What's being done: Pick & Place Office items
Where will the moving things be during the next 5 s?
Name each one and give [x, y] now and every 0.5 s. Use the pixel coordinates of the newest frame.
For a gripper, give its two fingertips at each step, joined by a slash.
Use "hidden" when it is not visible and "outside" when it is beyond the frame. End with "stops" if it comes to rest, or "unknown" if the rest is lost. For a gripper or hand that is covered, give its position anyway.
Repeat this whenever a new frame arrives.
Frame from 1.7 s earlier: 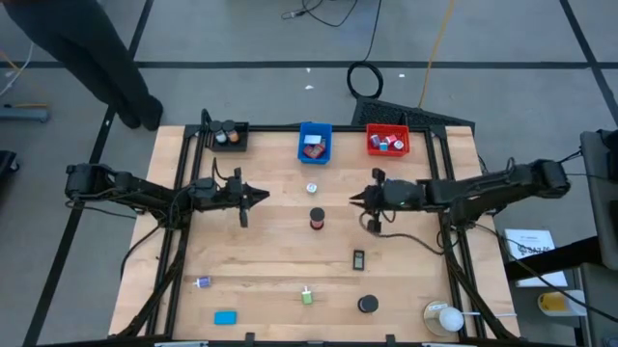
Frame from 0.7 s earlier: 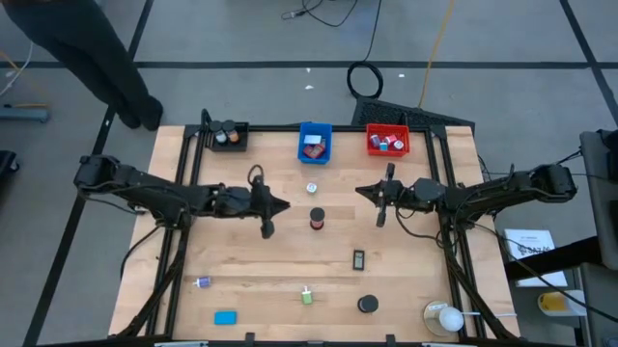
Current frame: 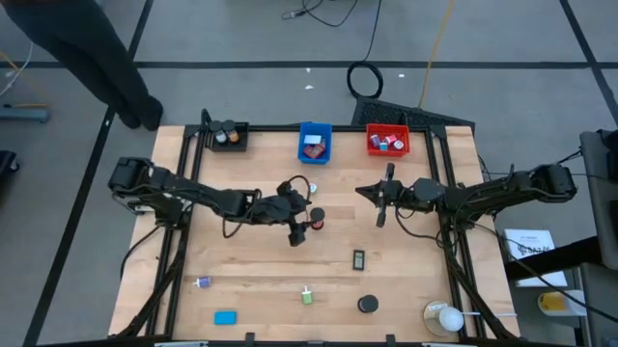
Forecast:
red bottle with black cap: [317, 218] [317, 218] [317, 218] [312, 210] [288, 198] [262, 195] stops
robot's left gripper: [312, 202]/[317, 221] [317, 202]/[324, 223] [322, 210]/[325, 221] [317, 202]/[320, 212] [288, 184]/[293, 193] [258, 187]/[265, 194] [258, 188]/[266, 197] [260, 186]/[271, 199] [261, 185]/[273, 201] stops

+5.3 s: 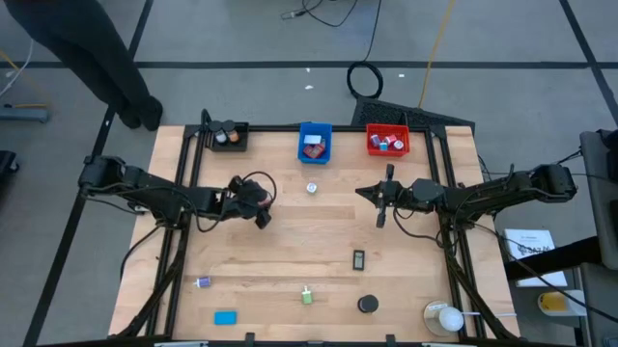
red bottle with black cap: [264, 199] [244, 172] [229, 149] [232, 137] hidden hidden hidden hidden [232, 140] stops
robot's left gripper: [264, 190]/[273, 202] [254, 174]/[261, 181] [224, 142]/[233, 146] [228, 129]/[237, 132] [233, 128]/[242, 131] [236, 128]/[245, 130] [229, 131]/[239, 133] [230, 130]/[239, 131] [226, 135]/[235, 136] stops

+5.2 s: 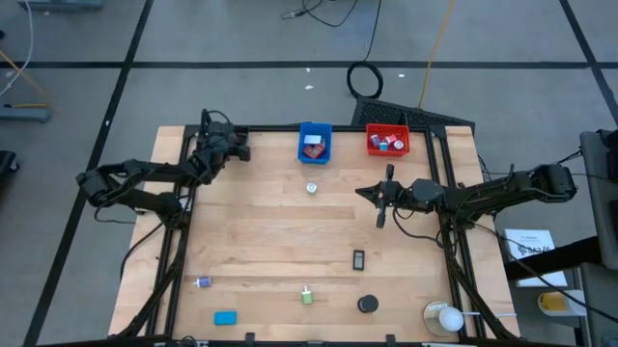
robot's left gripper: [228, 135]/[241, 138] [223, 132]/[239, 136] [223, 137]/[236, 142] [238, 151]/[239, 152] [237, 141]/[237, 141] [239, 151]/[239, 151] [239, 155]/[239, 155] [242, 152]/[242, 152] [251, 167]/[251, 168] [272, 191]/[273, 192] [279, 207]/[279, 208]

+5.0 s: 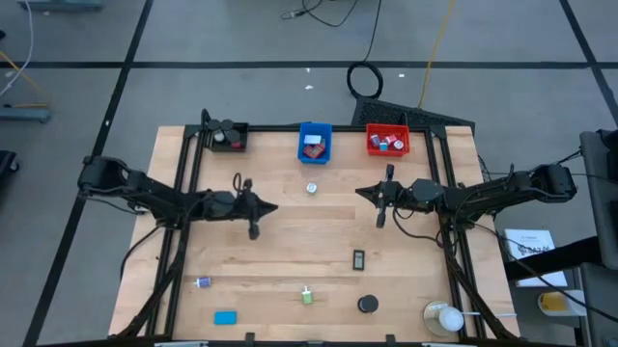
small purple bottle with white nozzle: [203, 282] [203, 282] [203, 282] hidden hidden hidden hidden hidden hidden [303, 220] [308, 223]
robot's left gripper: [279, 207]/[279, 208] [280, 220]/[280, 220] [277, 250]/[277, 251] [254, 270]/[254, 274] [237, 277]/[236, 289] [213, 277]/[215, 288] [205, 272]/[209, 288] [208, 274]/[210, 283] [261, 242]/[263, 250] [302, 214]/[303, 222] [312, 218]/[313, 227]

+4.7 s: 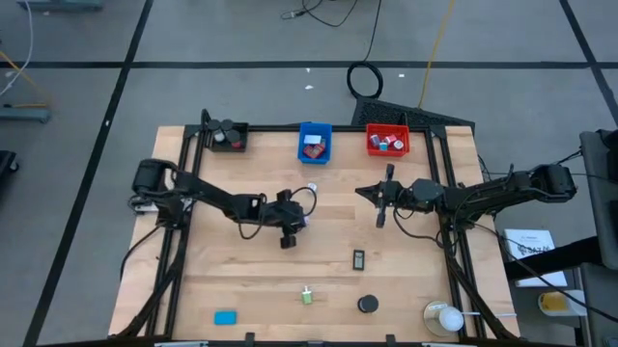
robot's left gripper: [306, 217]/[306, 225] [312, 217]/[313, 229] [306, 217]/[305, 227] [292, 207]/[292, 207] [280, 207]/[280, 208] stops
robot's right gripper: [355, 191]/[355, 190] [355, 191]/[355, 190] [355, 191]/[355, 191] [355, 191]/[355, 191] [355, 191]/[355, 191] [354, 196]/[355, 196] [348, 197]/[348, 197] [340, 200]/[340, 199] [338, 204]/[338, 203] [337, 206]/[337, 206] [326, 214]/[326, 213]

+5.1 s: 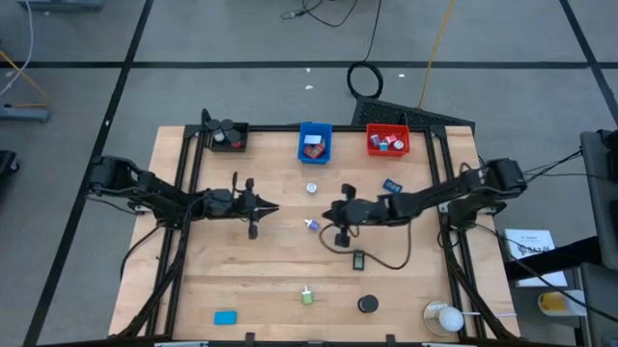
robot's right gripper: [322, 216]/[322, 215] [315, 231]/[316, 220] [315, 232]/[317, 219] [312, 228]/[314, 218] [313, 226]/[315, 219] [315, 229]/[317, 218] [316, 226]/[317, 219] [336, 201]/[339, 193] [370, 149]/[375, 144] [380, 136]/[386, 132] [381, 135]/[386, 131]

